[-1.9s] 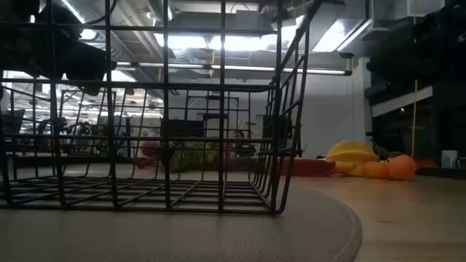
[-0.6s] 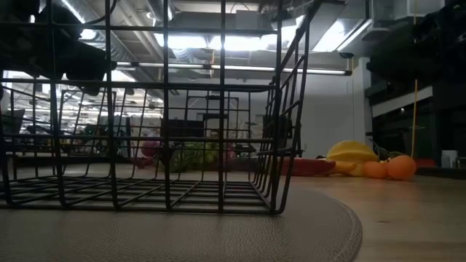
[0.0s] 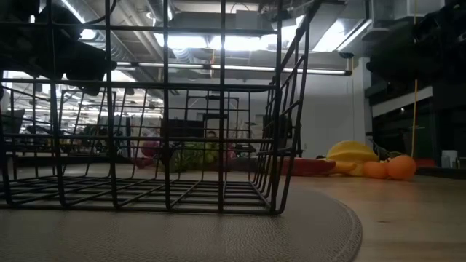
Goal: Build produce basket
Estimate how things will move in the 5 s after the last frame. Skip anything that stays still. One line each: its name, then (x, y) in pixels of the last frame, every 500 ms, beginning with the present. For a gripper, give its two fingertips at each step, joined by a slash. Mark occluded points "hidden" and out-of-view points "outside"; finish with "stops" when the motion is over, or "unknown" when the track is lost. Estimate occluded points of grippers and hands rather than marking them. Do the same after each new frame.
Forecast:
red chili pepper: (303, 167) (303, 167) (303, 167) (303, 167) (303, 167) (303, 167) (303, 167) (301, 167) (299, 167) (275, 99) (252, 32)
robot's left gripper: (115, 64)/(105, 56) (115, 64)/(105, 56) (115, 64)/(105, 56) (115, 64)/(105, 56) (128, 34)/(124, 25) (149, 60)/(151, 52) (180, 89)/(185, 85) (191, 114)/(197, 111) (191, 119)/(197, 117) stops
robot's right gripper: (377, 57)/(366, 67) (377, 33)/(366, 47) (355, 54)/(355, 62) (342, 82)/(343, 85) (336, 74)/(336, 77) (317, 69)/(319, 74) (310, 106)/(313, 110) (307, 151)/(308, 153) (301, 180)/(302, 178) (292, 157)/(292, 156) (250, 52)/(248, 56)

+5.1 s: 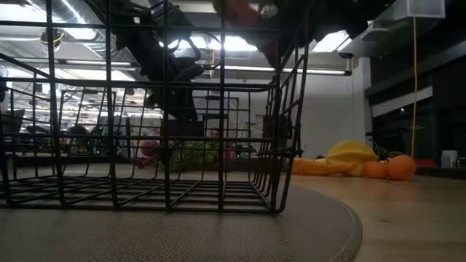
red chili pepper: (248, 18) (244, 6) (159, 40) (63, 103) (57, 133) (51, 164) (49, 170) stops
yellow star fruit: (352, 154) (352, 154) (352, 154) (352, 154) (352, 154) (352, 154) (351, 154) (349, 154) (348, 154) (347, 155) (340, 151)
robot's right gripper: (252, 34)/(249, 40) (233, 23)/(230, 30) outside/(197, 9) (279, 40)/(277, 49) (348, 67)/(342, 70) (348, 104)/(345, 106) (348, 141)/(346, 141) (342, 147)/(341, 146) (329, 138)/(330, 136) (349, 149)/(351, 147) (349, 151)/(349, 151)

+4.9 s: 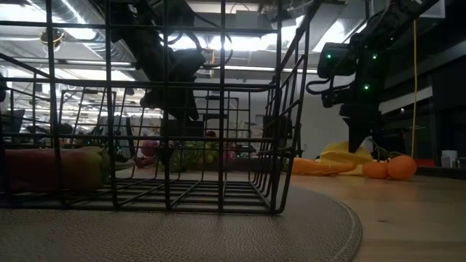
yellow star fruit: (346, 154) (317, 137) hidden hidden (175, 150) stops
cluster of oranges on a stem: (390, 167) (390, 167) (390, 167) (390, 167) (390, 167) (390, 167) (390, 167) (390, 167) (390, 167) (380, 151) (357, 111)
robot's right gripper: (350, 151)/(351, 151) (319, 126)/(319, 126) outside outside outside (337, 16)/(336, 30) (354, 60)/(360, 65) (381, 118)/(389, 117) (378, 136)/(388, 134) (378, 156)/(387, 150) (386, 160)/(387, 159)

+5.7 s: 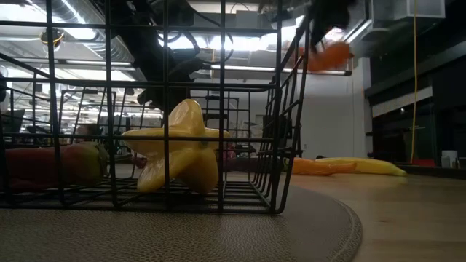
yellow star fruit: (177, 148) (177, 148) (177, 148) (177, 148) (173, 150) (166, 153) stops
cluster of oranges on a stem: (324, 55) hidden hidden hidden (177, 42) (149, 100) stops
robot's left gripper: (186, 121)/(192, 119) (186, 121)/(192, 119) (185, 121)/(191, 120) (185, 121)/(191, 120) (185, 121)/(191, 120) (185, 121)/(191, 120) (180, 124)/(187, 122) (165, 129)/(173, 128) (175, 143)/(181, 144) (164, 148)/(176, 148) (156, 162)/(170, 163)
robot's right gripper: (310, 43)/(310, 43) outside outside outside outside outside outside outside stops

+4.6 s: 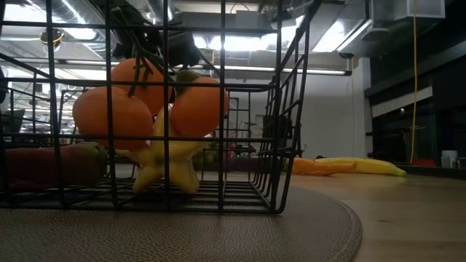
cluster of oranges on a stem: (149, 100) (149, 100) (149, 100) (149, 100) (149, 100) (143, 97) (133, 92) (82, 141) stops
green grape bunch: (192, 156) (192, 156) (192, 156) hidden (208, 15) (181, 34) (137, 65) hidden hidden hidden hidden
robot's left gripper: (162, 149)/(175, 148) (156, 164)/(170, 165) (162, 166)/(168, 166) (202, 136)/(202, 136) (230, 16)/(230, 16) outside outside (191, 23)/(195, 11) (194, 27)/(198, 16) stops
robot's right gripper: outside outside outside outside outside/(361, 8) (362, 5)/(361, 16) (362, 4)/(361, 16) (353, 7)/(353, 16) (322, 34)/(330, 37) (308, 93)/(317, 90) (312, 137)/(316, 134)

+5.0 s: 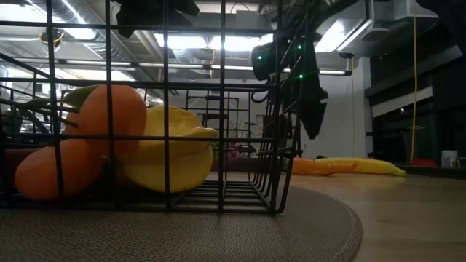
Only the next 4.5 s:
orange chili pepper: (320, 167) (320, 167) (320, 167) (320, 167) (313, 155) (303, 138) hidden (286, 4) (244, 15) (201, 86)
robot's left gripper: (194, 27)/(198, 16) (194, 27)/(198, 16) (199, 36)/(204, 26) (199, 36)/(204, 27) (199, 36)/(204, 27) (199, 36)/(204, 27) (199, 36)/(204, 28) stops
robot's right gripper: (312, 137)/(316, 134) (351, 113)/(351, 114) (308, 137)/(314, 140) (318, 170)/(323, 169) (320, 178)/(321, 177) (277, 92)/(278, 94) outside outside outside outside

